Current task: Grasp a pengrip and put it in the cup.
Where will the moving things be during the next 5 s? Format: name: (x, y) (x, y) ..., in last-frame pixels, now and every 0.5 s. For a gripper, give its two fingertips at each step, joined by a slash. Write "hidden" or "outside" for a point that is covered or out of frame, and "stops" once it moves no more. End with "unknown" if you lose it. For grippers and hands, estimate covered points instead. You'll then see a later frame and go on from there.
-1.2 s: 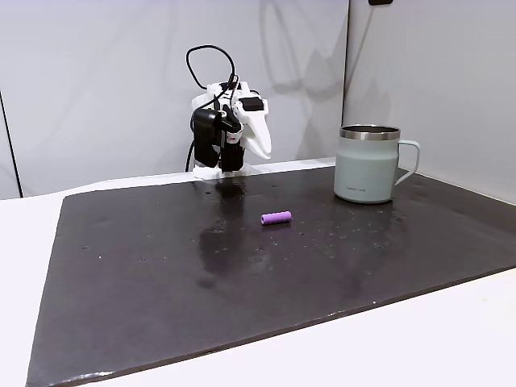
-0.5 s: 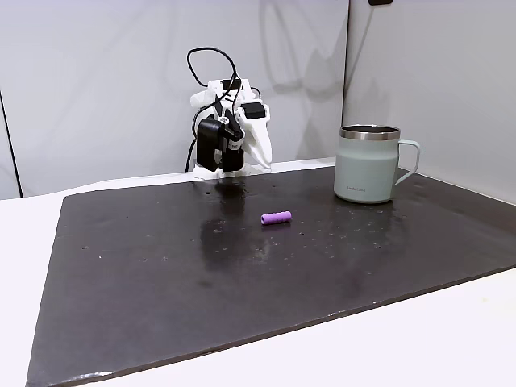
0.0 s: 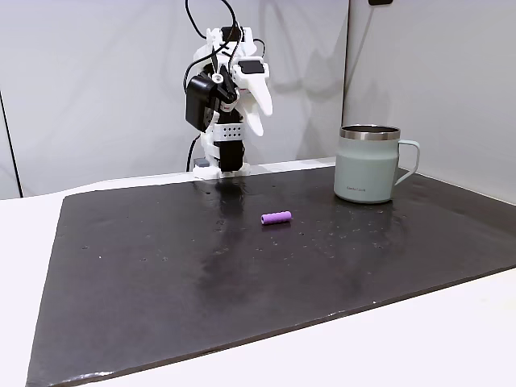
purple pen grip: (276, 218) (276, 218) (276, 218) (276, 218) (276, 218) (273, 216) (268, 207) (265, 167) (270, 108) (293, 72) (337, 85)
white robot gripper: (260, 135)/(269, 114) (262, 137)/(274, 127) (263, 152)/(275, 151) (264, 178)/(277, 185) (269, 204)/(285, 215) (269, 213)/(282, 223) (268, 205)/(275, 211) (266, 165)/(272, 171) (270, 107)/(276, 111) (291, 73)/(300, 74) (334, 86)/(343, 86)

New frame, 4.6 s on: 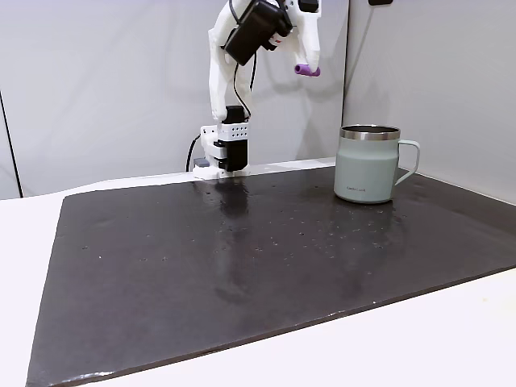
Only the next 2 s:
purple pen grip: (307, 70) (344, 89) (367, 91) hidden hidden
white robot gripper: (305, 71)/(314, 72) (342, 90)/(351, 90) (364, 94)/(373, 93) (365, 96)/(400, 74) (367, 98)/(422, 59)

